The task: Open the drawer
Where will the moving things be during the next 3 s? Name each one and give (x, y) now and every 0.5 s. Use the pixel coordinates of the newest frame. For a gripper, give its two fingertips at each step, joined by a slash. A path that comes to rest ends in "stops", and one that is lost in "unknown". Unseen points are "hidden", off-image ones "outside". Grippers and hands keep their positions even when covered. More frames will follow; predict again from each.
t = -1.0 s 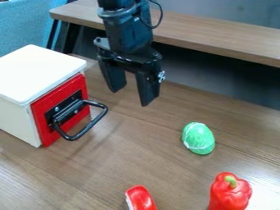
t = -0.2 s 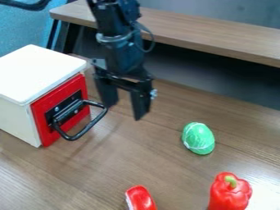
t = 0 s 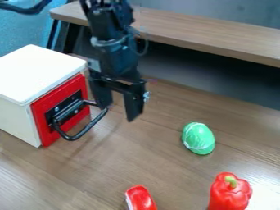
wooden drawer with red front and black handle: (37, 100) (37, 100) (37, 100) (37, 100) (37, 100) (65, 111) (83, 118)
black robot gripper: (105, 107)/(133, 119) (89, 118)/(115, 132) (79, 123)/(104, 138) (78, 134)/(103, 149) (77, 146)/(101, 160) (111, 159)/(134, 176) (131, 165)/(154, 185)

